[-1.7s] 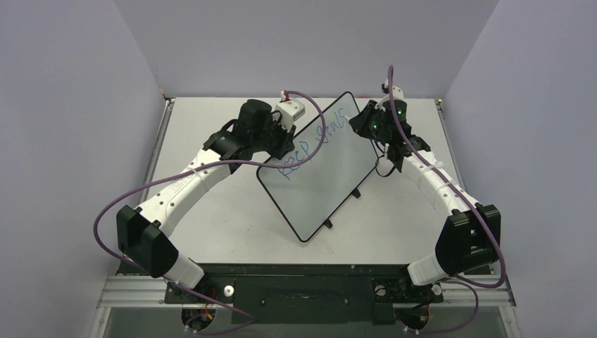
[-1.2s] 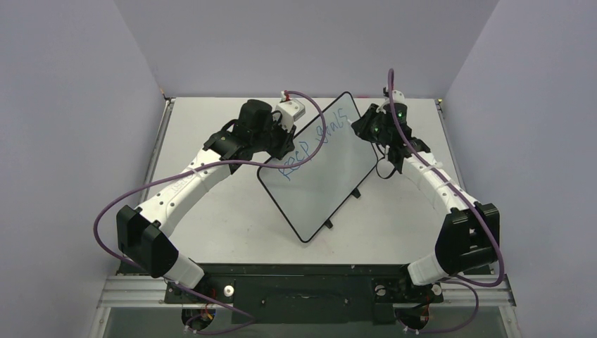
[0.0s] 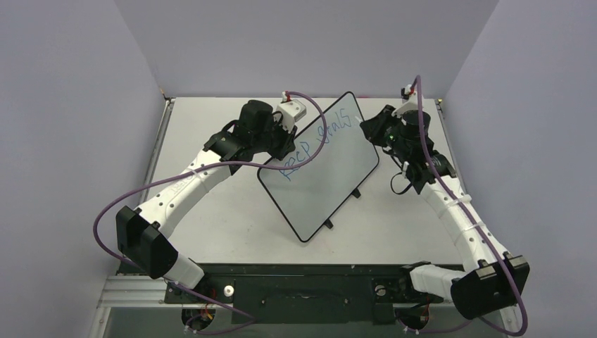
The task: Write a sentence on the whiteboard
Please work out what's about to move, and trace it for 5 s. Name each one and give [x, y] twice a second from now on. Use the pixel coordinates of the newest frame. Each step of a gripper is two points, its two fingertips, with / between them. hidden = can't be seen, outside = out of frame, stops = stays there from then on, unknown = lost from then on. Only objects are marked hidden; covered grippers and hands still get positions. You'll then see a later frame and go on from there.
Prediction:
white marker pen: [367, 128] [360, 145] [354, 162] [343, 179] [324, 195] [312, 204] [310, 204] [312, 200] [312, 206] [315, 213] [320, 206]
robot's right gripper: [362, 124]/[365, 125] [356, 138]/[360, 138] [350, 156]/[353, 156] [339, 176]/[342, 175] [314, 194]/[317, 192] [306, 202]/[309, 201] [305, 202]/[307, 200] [307, 196]/[310, 194] [306, 205]/[308, 203] [309, 210]/[312, 208] [315, 203]/[318, 201]

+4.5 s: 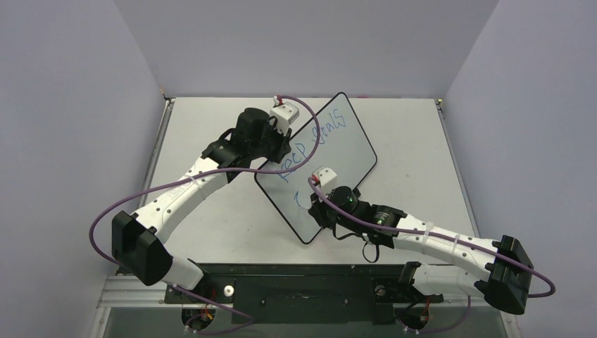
white marker pen: [315, 214] [320, 205] [318, 198] [317, 202] [319, 207] [317, 202] [320, 195] [326, 201] [323, 197] [308, 196] [306, 197]
robot's right gripper: [310, 210]/[313, 208] [315, 201]/[318, 199] [313, 194]/[316, 192] [311, 198]/[314, 196] [315, 204]/[318, 203] [312, 199]/[315, 197] [316, 190]/[320, 189] [322, 198]/[325, 197] [319, 196]/[322, 194] [302, 194]/[305, 192] [300, 195]/[303, 194]

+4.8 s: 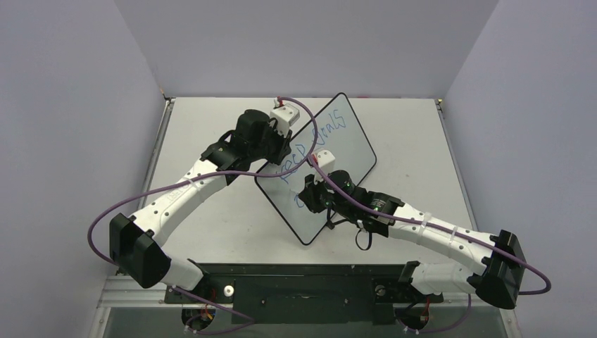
white marker pen: [305, 197] [309, 198] [312, 199] [314, 200] [317, 198] [321, 194] [327, 188] [335, 181] stops
robot's right gripper: [300, 195]/[303, 193] [303, 196]/[306, 194] [309, 196]/[312, 194] [310, 198]/[313, 197] [313, 193]/[316, 192] [316, 189]/[320, 187] [321, 185]/[325, 184] [331, 177]/[334, 176] [337, 171]/[340, 171] [333, 176]/[336, 175] [332, 180]/[335, 179]

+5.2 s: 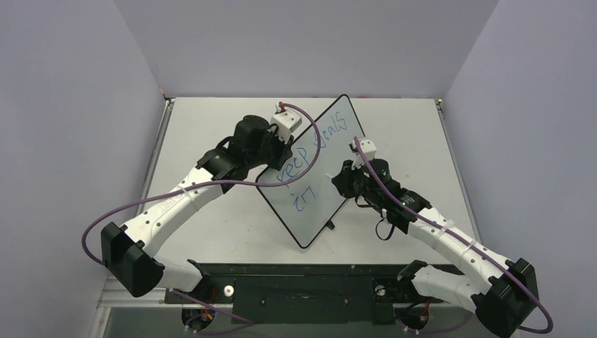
white marker pen: [338, 183] [337, 180] [335, 178] [329, 185] [332, 190] [334, 190] [332, 197] [331, 203] [334, 193] [337, 184] [336, 183]
robot's right gripper: [334, 179]/[337, 179] [332, 176]/[335, 176] [330, 174]/[333, 173] [323, 182]/[326, 181] [330, 188]/[333, 188] [331, 188]/[334, 187] [326, 198]/[329, 197] [326, 200]/[329, 199] [338, 174]/[341, 174] [334, 178]/[336, 179] [331, 182]/[333, 183]

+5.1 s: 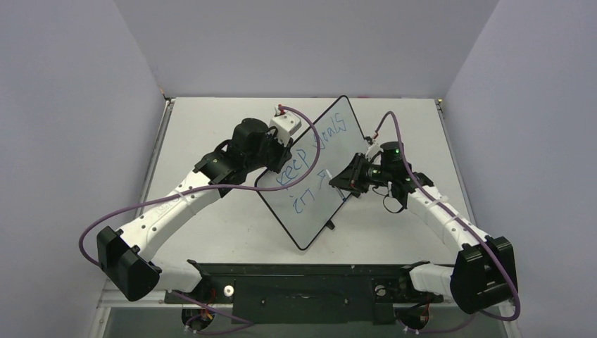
white marker pen: [335, 184] [336, 183] [337, 183] [338, 187] [338, 189] [332, 182] [331, 179] [336, 177] [341, 173] stops
robot's right gripper: [330, 183]/[332, 184] [331, 182]/[332, 184] [331, 181]/[333, 182] [333, 188]/[335, 189] [336, 186]/[338, 188] [328, 174]/[330, 175] [326, 175]/[327, 177] [328, 175]/[329, 176] [340, 168]/[341, 170] [338, 169]/[339, 171] [334, 171]/[336, 172]

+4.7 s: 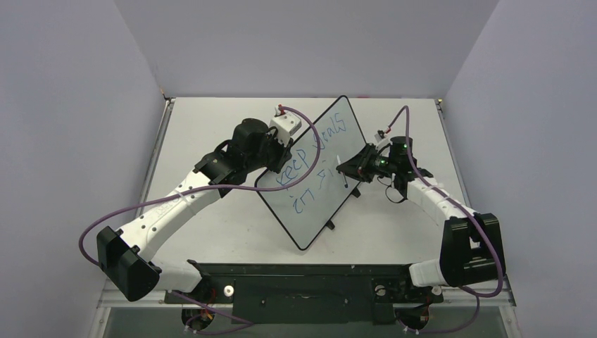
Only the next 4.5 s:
white marker pen: [341, 171] [338, 176] [337, 177] [338, 172] [338, 171] [339, 182] [337, 187] [343, 180] [343, 167] [341, 164]
robot's right gripper: [337, 168]/[338, 170] [332, 174]/[333, 176] [334, 177]/[335, 179] [333, 170]/[335, 171] [333, 168]/[335, 170] [334, 180]/[336, 181] [333, 186]/[334, 187] [338, 178]/[340, 179] [340, 163]/[341, 165] [337, 160]/[338, 162]

